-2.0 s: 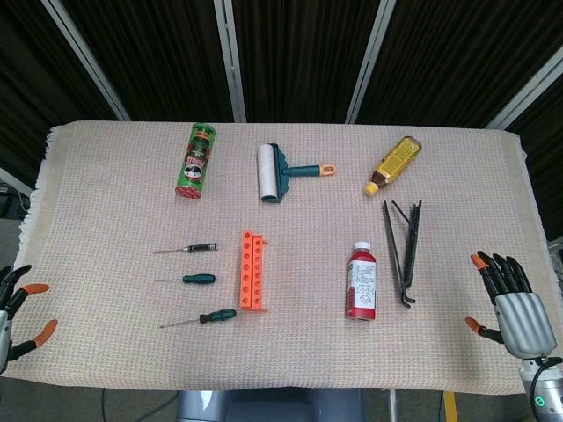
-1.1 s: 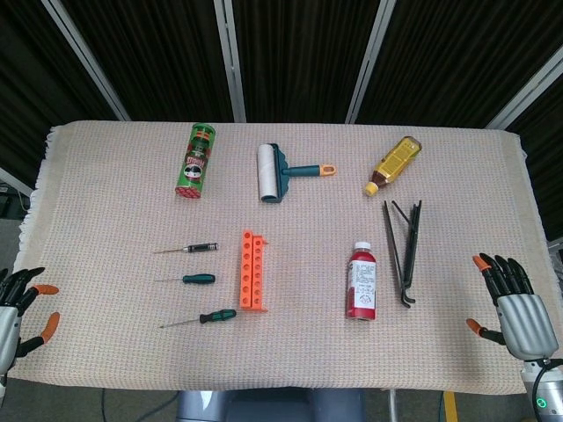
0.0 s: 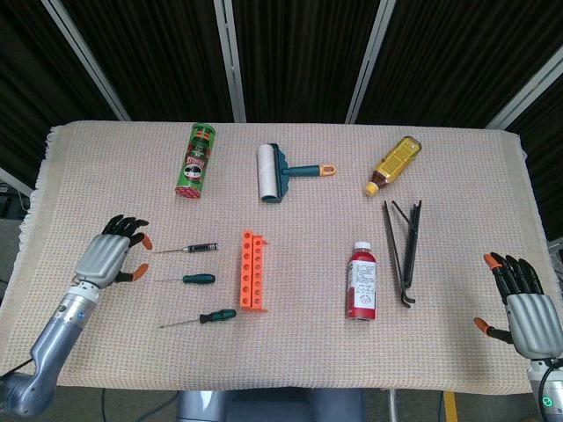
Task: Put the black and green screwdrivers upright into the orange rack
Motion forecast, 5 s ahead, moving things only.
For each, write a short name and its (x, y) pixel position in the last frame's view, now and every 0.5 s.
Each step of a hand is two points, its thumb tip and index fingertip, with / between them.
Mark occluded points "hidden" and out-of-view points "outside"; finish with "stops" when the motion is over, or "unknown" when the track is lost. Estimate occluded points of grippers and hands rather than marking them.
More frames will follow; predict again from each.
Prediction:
black screwdriver with silver cap: (187, 249) (187, 249) (187, 249) (189, 248) (190, 248) (190, 248) (190, 248) (191, 246) (209, 231) (218, 211) (233, 213)
left robot hand: (147, 265)/(150, 248) (182, 253)/(185, 232) (206, 247)/(208, 232) (211, 246)/(212, 234) (213, 248)/(213, 235) (213, 249)/(213, 239) (214, 249)/(213, 240) (213, 247)/(212, 239) (222, 226)/(219, 218) (222, 204)/(218, 194) (234, 206)/(230, 195)
right robot hand: (475, 318)/(485, 255) (480, 317)/(493, 253) (490, 318)/(505, 254) (492, 319)/(507, 255) (493, 320)/(510, 256) stops

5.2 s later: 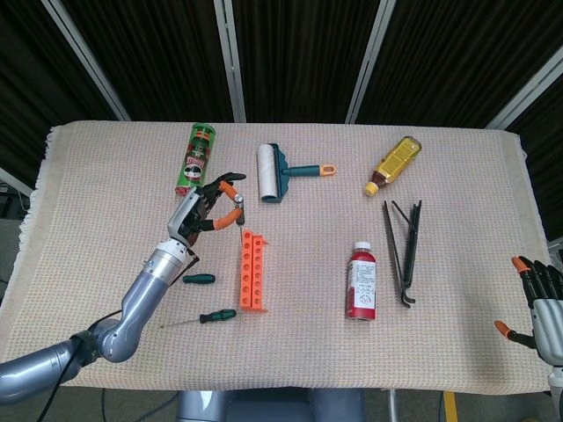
black screwdriver with silver cap: (240, 216) (244, 221) (247, 225) (249, 228) (249, 232) (248, 240) (248, 246) (249, 251) (248, 252) stops
left robot hand: (240, 209)/(237, 199) (245, 214)/(242, 203) (248, 218)/(245, 207) (250, 223)/(248, 211) (250, 229)/(249, 217) (250, 238)/(248, 226) (250, 245)/(249, 233) (250, 251)/(250, 238) (248, 252)/(248, 240) stops

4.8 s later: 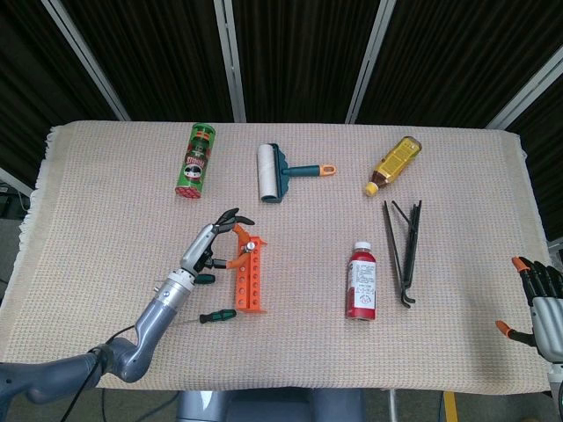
left robot hand: (247, 254)/(248, 242) (246, 254)/(247, 242) (246, 255)/(251, 236) (230, 237)/(243, 226) (232, 220)/(248, 230) (255, 220)/(271, 240) (271, 228)/(284, 253) (273, 230)/(283, 257) (262, 229)/(272, 258) (252, 230)/(261, 258) (242, 229)/(252, 256)

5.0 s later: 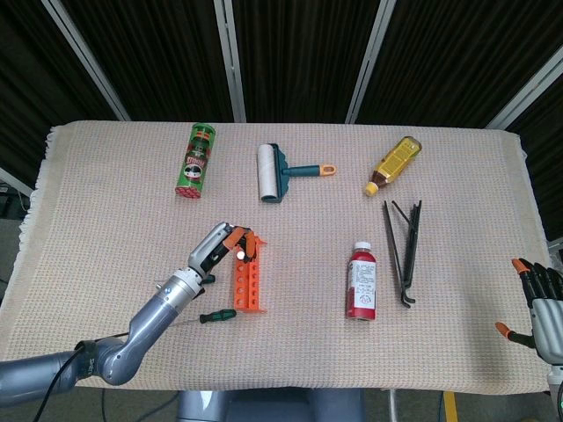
left robot hand: (242, 229)/(252, 256) (232, 217)/(243, 244) (241, 244)/(255, 212) (234, 268)/(243, 220) (243, 269)/(251, 220) (249, 260)/(258, 218) (250, 247)/(259, 213) (264, 241)/(272, 207) (269, 240)/(280, 207) (278, 240)/(288, 207) (278, 239)/(287, 204)
right robot hand: (496, 324)/(513, 259) (494, 323)/(511, 259) (496, 324)/(514, 260) (495, 325)/(512, 261) (498, 326)/(515, 263) (499, 328)/(518, 264) (501, 329)/(519, 265) (502, 330)/(523, 266) (505, 330)/(525, 266) (507, 331)/(528, 267) (508, 331)/(530, 268)

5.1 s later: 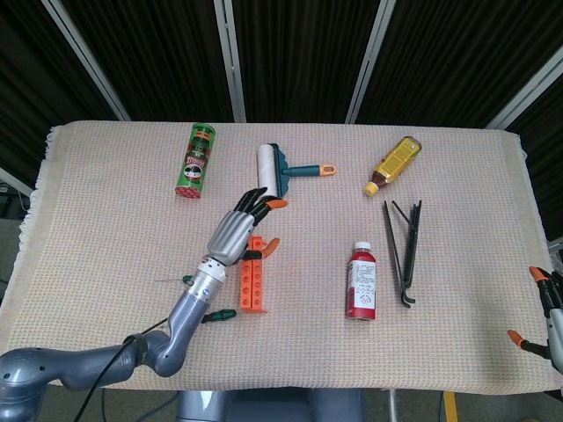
green and black screwdriver: (201, 318) (201, 318) (201, 318) (201, 318) (201, 318) (201, 318) (201, 318) (202, 318) (203, 316) (204, 309) (208, 299)
left robot hand: (278, 239)/(287, 203) (225, 236)/(237, 226) (186, 285)/(188, 266) (187, 317)/(192, 294) (198, 323)/(203, 304) (206, 321)/(211, 305) (214, 321)/(218, 307) (219, 322)/(223, 309) (221, 320)/(224, 308) (220, 312)/(222, 298) (214, 299)/(215, 282)
right robot hand: (508, 331)/(530, 268) (501, 328)/(522, 265) (495, 327)/(511, 263) (495, 328)/(511, 265) (498, 330)/(515, 267) (499, 331)/(517, 268) (501, 331)/(520, 268) (504, 332)/(524, 269) (506, 332)/(528, 270) (504, 331)/(525, 269) (502, 331)/(522, 268)

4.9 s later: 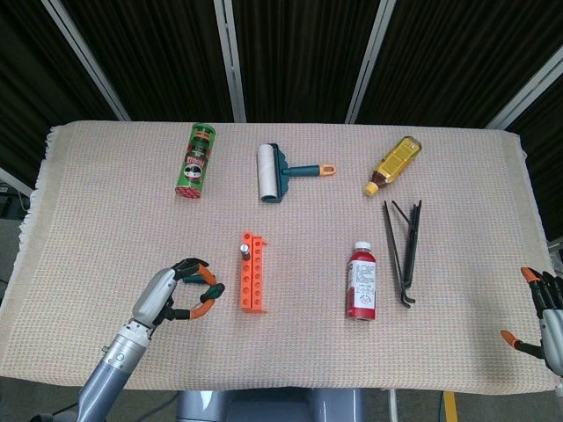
green and black screwdriver: (204, 300) (222, 294) (245, 286) (252, 286) (251, 287) (249, 288) (251, 289) (250, 292) (249, 294) (246, 293) (242, 314)
left robot hand: (213, 300)/(214, 283) (221, 296)/(222, 276) (245, 290)/(248, 273) (252, 290)/(255, 272) (252, 291)/(253, 273) (249, 292)/(251, 274) (252, 295)/(253, 278) (251, 298)/(253, 282) (249, 301)/(252, 285) (240, 297)/(252, 282) (236, 295)/(252, 278)

